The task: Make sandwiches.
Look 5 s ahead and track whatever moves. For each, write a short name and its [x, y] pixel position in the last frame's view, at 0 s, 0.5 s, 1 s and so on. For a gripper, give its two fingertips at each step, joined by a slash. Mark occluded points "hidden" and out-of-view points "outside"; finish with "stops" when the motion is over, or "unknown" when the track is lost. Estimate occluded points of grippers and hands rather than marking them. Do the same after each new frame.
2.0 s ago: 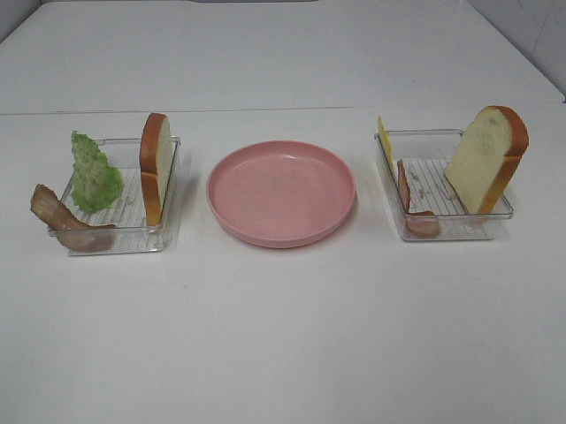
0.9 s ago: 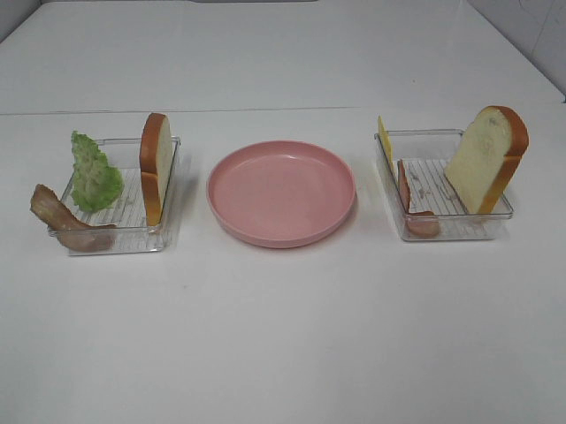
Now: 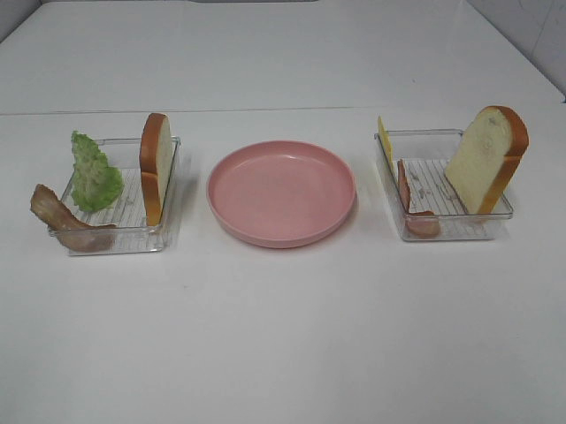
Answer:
white bread slice: [156, 168] [156, 168] [156, 168] [156, 168] [156, 168] [156, 168] [156, 168] [163, 142] [170, 113] [266, 114] [293, 142]
left gripper: outside outside outside [44, 63]/[116, 52] [108, 93]/[177, 94] [122, 139]/[187, 145] [134, 148]/[177, 151] [142, 117]/[174, 121] [149, 80]/[173, 85] [237, 87]/[259, 89] [259, 121]/[280, 119]

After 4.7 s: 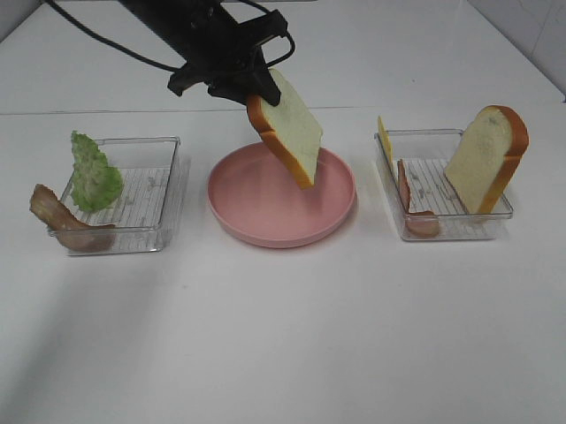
white bread slice: [286, 128] [296, 149] [299, 166] [291, 177] [287, 182] [283, 188] stops
left gripper: [254, 105]/[276, 104] [262, 129]/[283, 126] [259, 149]/[291, 138] [240, 156]/[293, 138] [217, 145]/[274, 139] [195, 133]/[255, 140] [147, 116]/[210, 125] [72, 112]/[138, 115] [37, 136]/[100, 138] [46, 159]/[90, 160] [64, 169]/[81, 169]

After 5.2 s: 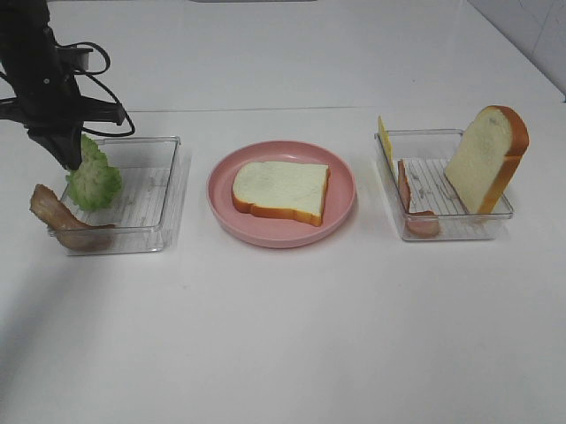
green lettuce leaf: [92, 176] [165, 112] [238, 48] [299, 111] [321, 157] [292, 175] [279, 185] [272, 188] stops
left gripper: [70, 169]/[76, 169] [147, 110]/[153, 106] [225, 50]/[231, 44] [286, 112]/[292, 106] [306, 154]/[312, 149] [269, 168]/[277, 163] [241, 163]/[265, 155] [203, 118]/[252, 108] [140, 62]/[195, 62] [49, 80]/[110, 87] [0, 142]/[61, 148]

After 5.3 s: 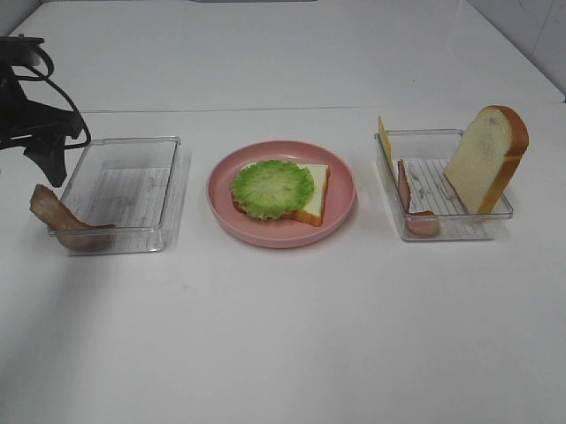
brown bacon strip: [68, 223] [68, 223] [68, 224] [82, 208] [147, 133] [244, 103] [291, 125] [311, 154] [292, 165] [277, 173] [272, 177]
left gripper: [0, 184]/[58, 186] [21, 208]/[76, 205] [38, 210]/[67, 210] [65, 192]/[72, 192] [136, 114]/[143, 112] [226, 84]/[234, 81] [281, 108]/[288, 105] [303, 141]/[309, 138] [271, 155]/[278, 152] [245, 159]/[266, 154] [218, 135]/[260, 128]

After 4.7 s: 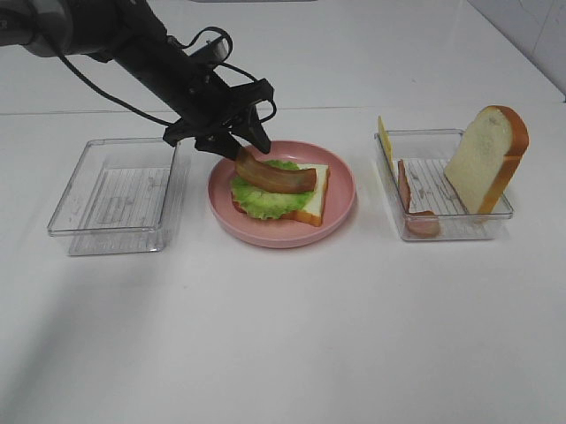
left gripper: [237, 159]/[267, 152] [202, 115]/[255, 107] [139, 75]/[204, 75] outside outside outside outside outside outside outside outside
right gripper: outside outside outside outside outside outside outside [549, 151]/[564, 156] [458, 140]/[508, 145] [395, 155]/[445, 158] [385, 183]/[427, 183]

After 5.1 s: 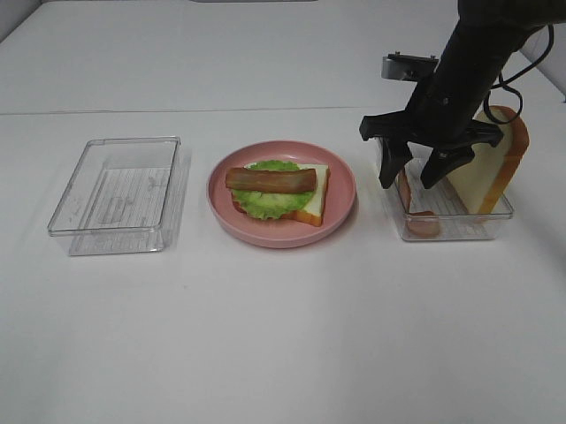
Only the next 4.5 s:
pinkish bacon strip: [413, 206] [418, 198] [400, 140] [326, 105] [231, 130] [245, 149] [259, 168] [272, 185] stops
right gripper: [386, 187]/[426, 187] [408, 177]/[416, 176] [400, 114]/[407, 114] [328, 76]/[334, 79] [231, 106]/[237, 110] [247, 118]/[267, 122] [263, 130]/[298, 133] [280, 141]/[329, 142] [313, 132]/[363, 130] [346, 122]/[398, 118]

